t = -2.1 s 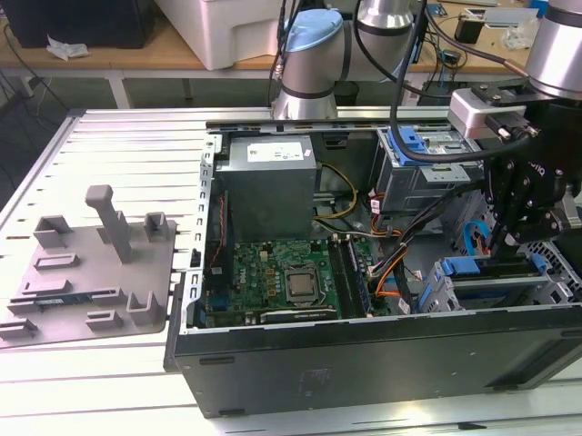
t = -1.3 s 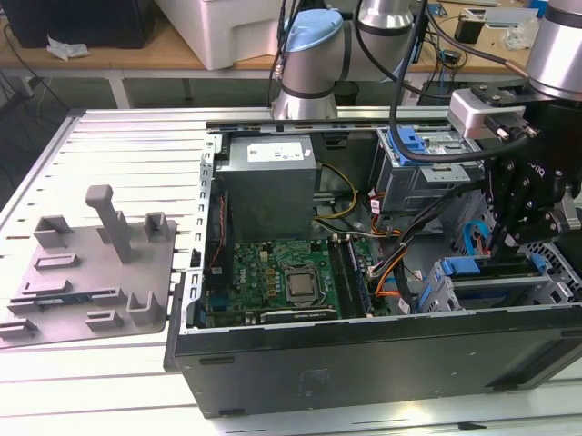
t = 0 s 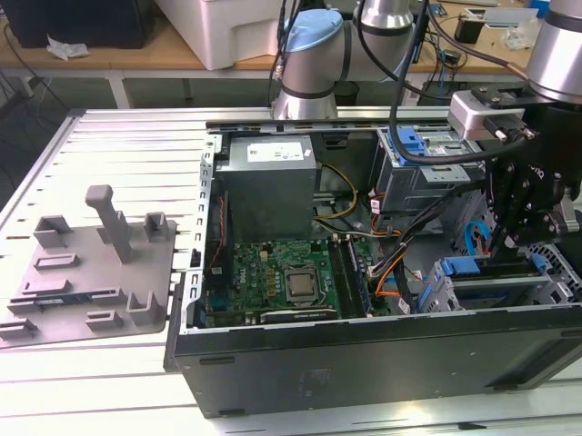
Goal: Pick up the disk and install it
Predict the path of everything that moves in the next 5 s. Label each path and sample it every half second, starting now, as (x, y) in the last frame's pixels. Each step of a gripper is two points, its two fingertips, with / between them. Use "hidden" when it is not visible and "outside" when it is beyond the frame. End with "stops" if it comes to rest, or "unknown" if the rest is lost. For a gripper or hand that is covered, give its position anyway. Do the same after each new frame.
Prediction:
gripper: (499, 251)/(501, 255) (499, 251)/(502, 255) (498, 251)/(501, 256) (498, 253)/(501, 257) (498, 253)/(500, 257) (498, 253)/(500, 257) (498, 253)/(500, 257) (496, 251)/(502, 260) (493, 247)/(504, 264) (486, 240)/(497, 256) (485, 235)/(496, 252)

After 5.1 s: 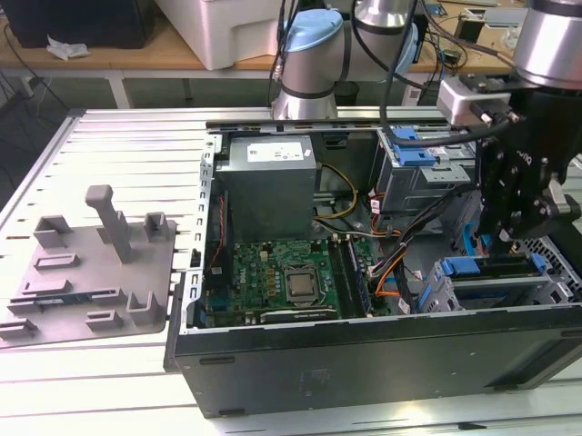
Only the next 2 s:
gripper: (486, 233)/(497, 250) (491, 225)/(502, 241) (492, 214)/(504, 230) (489, 211)/(500, 226) (482, 219)/(482, 219)

